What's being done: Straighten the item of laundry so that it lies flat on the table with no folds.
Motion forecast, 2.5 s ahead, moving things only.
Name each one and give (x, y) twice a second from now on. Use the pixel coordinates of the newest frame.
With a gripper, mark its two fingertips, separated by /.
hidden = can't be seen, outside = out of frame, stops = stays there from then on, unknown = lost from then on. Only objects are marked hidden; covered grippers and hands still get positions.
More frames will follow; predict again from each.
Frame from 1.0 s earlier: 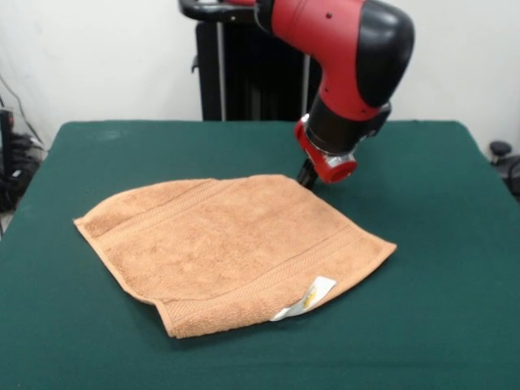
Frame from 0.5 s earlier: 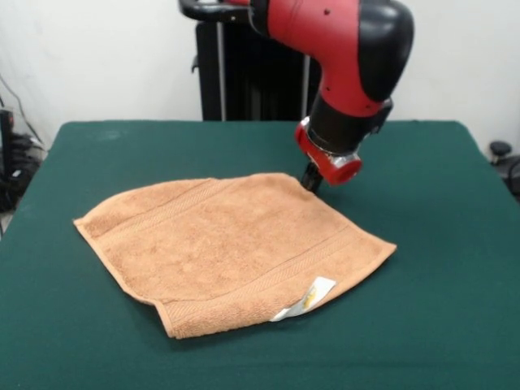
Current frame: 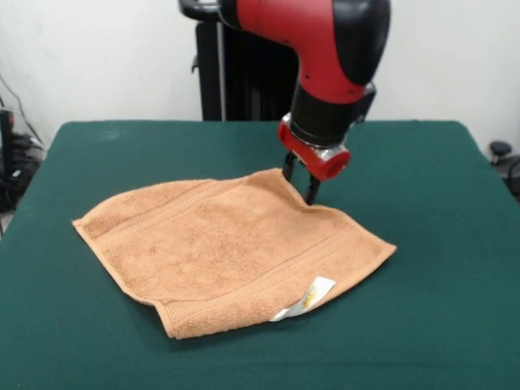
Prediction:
peach towel: (225, 248) (223, 249) (201, 254) (201, 249) (215, 244) (212, 243)
gripper: (304, 204)/(289, 186) (284, 205)/(267, 188) (224, 212)/(209, 196) (181, 208)/(181, 208) (149, 218)/(149, 218) (122, 233)/(122, 233)

